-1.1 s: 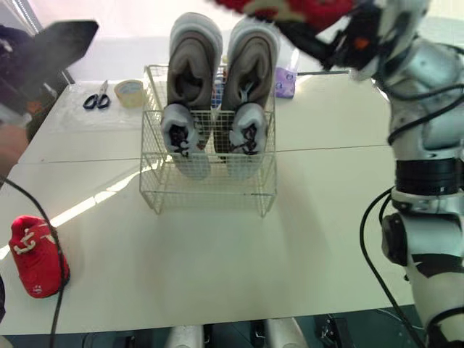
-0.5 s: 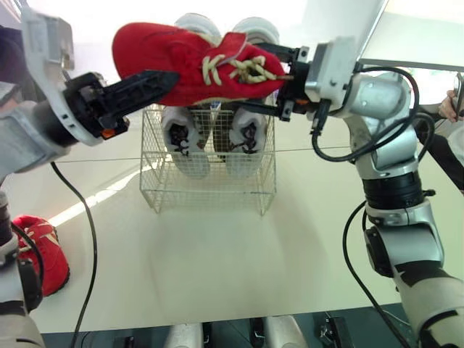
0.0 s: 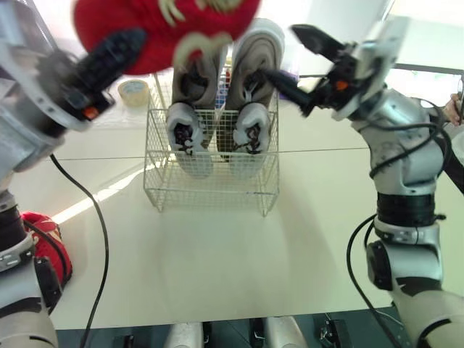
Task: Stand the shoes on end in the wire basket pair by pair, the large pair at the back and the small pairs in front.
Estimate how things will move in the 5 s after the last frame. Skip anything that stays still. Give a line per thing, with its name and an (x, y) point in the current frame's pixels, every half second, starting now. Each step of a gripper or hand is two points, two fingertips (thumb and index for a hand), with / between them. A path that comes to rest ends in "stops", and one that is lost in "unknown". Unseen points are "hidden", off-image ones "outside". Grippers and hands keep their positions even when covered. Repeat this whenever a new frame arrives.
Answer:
small red shoe: (165, 26) (165, 12) (186, 25) (242, 71) (271, 138) (257, 161) (254, 170) (255, 171) (258, 170) stops
small red shoe: (41, 252) (42, 251) (40, 253) (41, 253) (40, 254) (40, 254) (39, 254) (38, 255) (41, 252) (49, 240) (86, 181)
left gripper: (146, 32)/(141, 39) (166, 0)/(164, 9) (185, 41)/(176, 50) (193, 153)/(180, 139) (189, 199)/(172, 174) (199, 172)/(180, 155) (131, 91)/(123, 90) (64, 106)/(59, 99) outside (26, 235)/(24, 231) (65, 175)/(66, 175)
right gripper: (262, 72)/(291, 28) (227, 23)/(231, 0) (225, 7)/(232, 0) (251, 48)/(256, 37) (280, 142)/(282, 127) (256, 173)/(254, 134) (296, 121)/(302, 82) (302, 154)/(284, 106) (287, 294)/(250, 234) (285, 283)/(253, 229) (288, 258)/(266, 211)

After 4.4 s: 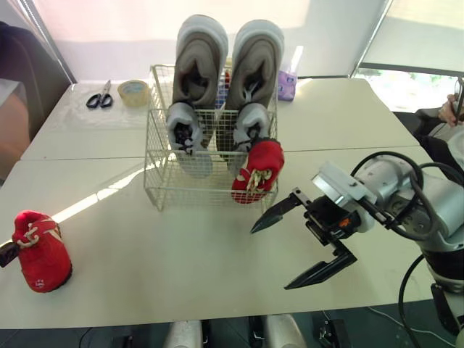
small red shoe: (41, 252) (79, 192) (116, 133) (154, 74) (164, 110) (176, 134) (178, 143) (182, 146) (186, 149) (194, 156) (203, 164)
left gripper: (19, 246)/(16, 242) (57, 187)/(58, 187) (95, 127)/(99, 131) (133, 67)/(141, 75) (143, 108)/(151, 114) (159, 134)/(164, 138) (163, 148)/(167, 151) (166, 152)/(170, 154) (170, 155)/(174, 158) (160, 189)/(151, 188) (149, 222)/(129, 217)
right gripper: (284, 288)/(250, 233) (288, 263)/(263, 215) (291, 238)/(276, 197) (294, 213)/(289, 179) (293, 209)/(288, 177) (290, 205)/(285, 175) (288, 203)/(285, 173) (288, 204)/(285, 174) (287, 205)/(284, 175) (292, 219)/(289, 189) (297, 233)/(295, 202)
person's hand: (452, 96)/(458, 123) (453, 97)/(460, 124) (455, 99)/(461, 126) (456, 100)/(463, 128) stops

